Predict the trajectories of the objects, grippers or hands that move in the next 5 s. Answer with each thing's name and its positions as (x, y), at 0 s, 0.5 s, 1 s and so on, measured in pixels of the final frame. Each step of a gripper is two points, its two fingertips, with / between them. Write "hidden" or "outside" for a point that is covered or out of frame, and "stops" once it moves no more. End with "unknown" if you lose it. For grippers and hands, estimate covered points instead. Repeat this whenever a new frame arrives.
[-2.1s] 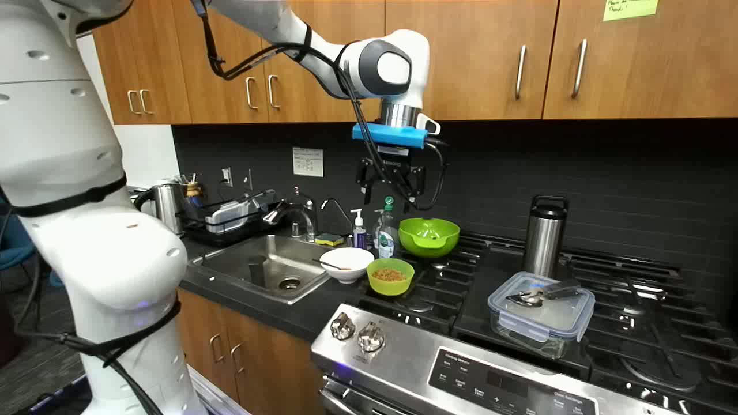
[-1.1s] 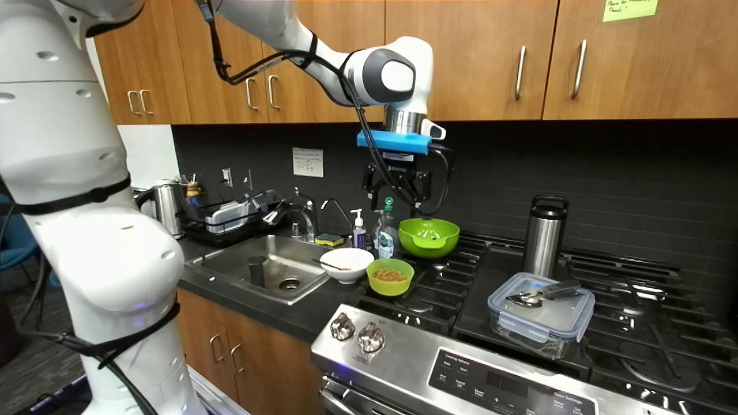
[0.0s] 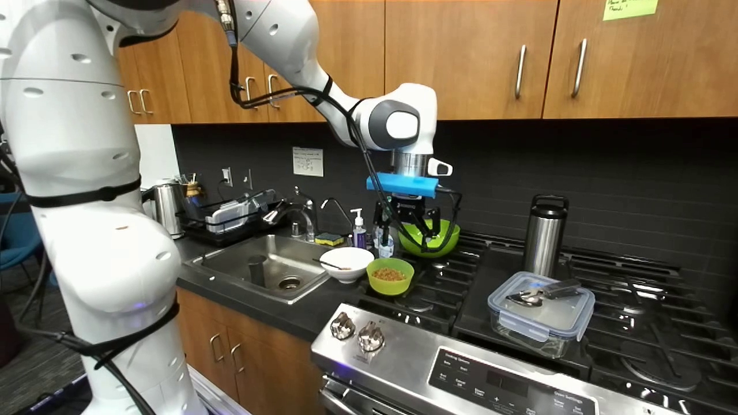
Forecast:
gripper: (422, 251)/(387, 244) (422, 265)/(387, 258) (424, 267)/(389, 260) (427, 275)/(392, 266) (428, 276)/(393, 267) (427, 276)/(393, 267) (427, 276)/(393, 267) (427, 276)/(393, 267) (426, 277)/(392, 267) (429, 277)/(395, 268) (434, 284)/(401, 276)

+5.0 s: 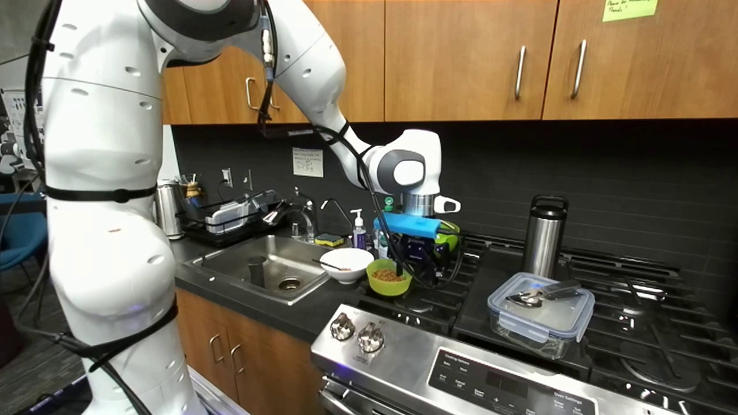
small green bowl of food: (390, 277) (390, 277) (390, 277) (389, 277) (387, 276) (384, 273) (386, 269) (389, 264) (387, 260) (383, 259) (379, 257)
gripper: (434, 284)/(401, 276) (433, 289)/(402, 281) (420, 290)/(407, 286) (413, 286)/(408, 285) (410, 283)/(407, 282) (407, 277)/(405, 277) (407, 272)/(405, 272) (412, 267)/(410, 266) (408, 261)/(406, 261) (405, 261)/(404, 261) (399, 257)/(398, 257)

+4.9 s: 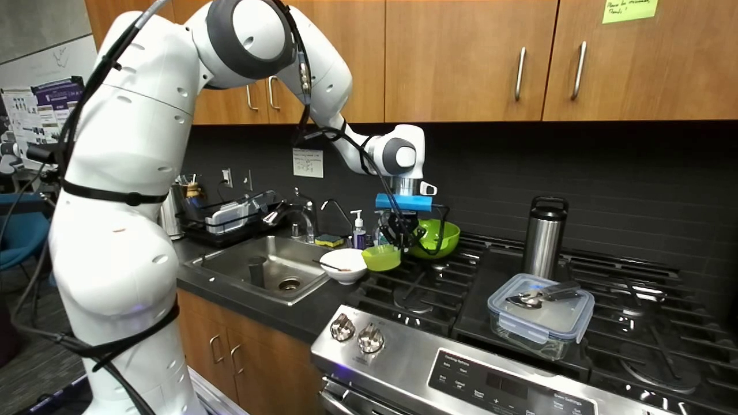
small green bowl of food: (381, 258) (373, 255) (366, 252) (364, 250) (362, 249) (360, 248) (361, 245) (361, 242) (362, 240) (361, 236) (359, 234)
gripper: (402, 259)/(400, 258) (391, 253)/(390, 253) (386, 251)/(385, 251) (382, 250)/(381, 250) (380, 249)/(379, 249) (378, 244)/(377, 244) (378, 240)/(377, 240) (381, 235)/(380, 236) (379, 232)/(378, 232) (377, 229)/(376, 230) (377, 226)/(376, 227)

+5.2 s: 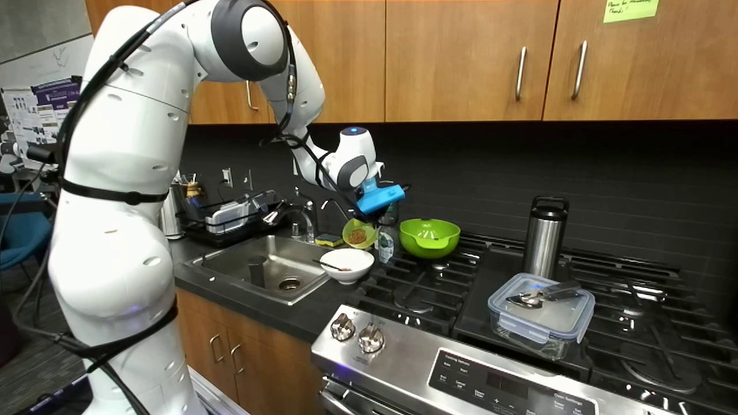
small green bowl of food: (359, 234) (358, 233) (358, 229) (360, 227) (361, 226) (359, 224) (357, 223) (353, 223) (354, 216) (354, 211) (347, 214)
gripper: (376, 226)/(375, 226) (373, 225)/(372, 225) (374, 219)/(373, 219) (376, 216)/(375, 217) (376, 217)/(375, 217) (376, 214)/(375, 215) (375, 213)/(374, 213) (370, 218)/(369, 218) (364, 220)/(363, 220) (376, 204)/(375, 204) (368, 213)/(367, 213)

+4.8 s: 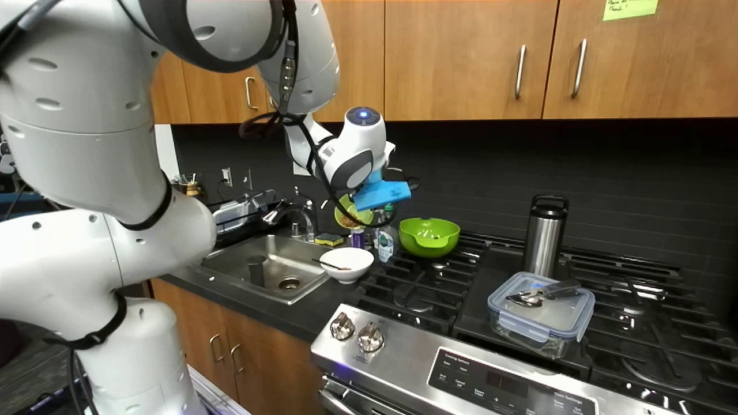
small green bowl of food: (354, 211) (336, 220) (326, 224) (328, 231) (336, 244) (346, 256) (362, 261) (367, 259) (365, 258) (362, 256) (361, 252)
gripper: (374, 208)/(373, 209) (358, 217)/(357, 217) (345, 221)/(344, 221) (349, 228)/(348, 228) (358, 243)/(357, 243) (366, 252)/(365, 253) (379, 257)/(378, 257) (387, 252)/(386, 252) (381, 253)/(380, 253) (378, 250)/(377, 250) (374, 244)/(373, 245)

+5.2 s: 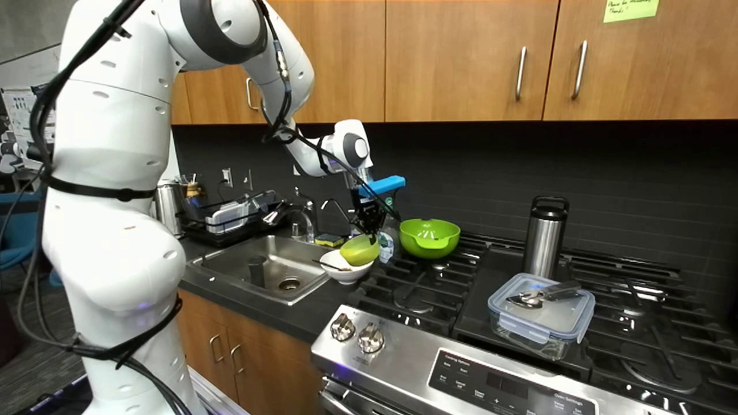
small green bowl of food: (360, 250) (364, 249) (367, 246) (372, 243) (374, 241) (373, 239) (370, 238) (368, 236) (368, 234) (367, 230) (367, 227)
gripper: (375, 243)/(375, 244) (377, 242)/(377, 242) (378, 236)/(377, 236) (383, 230)/(383, 231) (384, 228)/(384, 229) (381, 225)/(381, 226) (376, 223)/(376, 224) (374, 220)/(373, 221) (373, 216)/(373, 217) (371, 213)/(371, 214) (369, 206)/(369, 207)

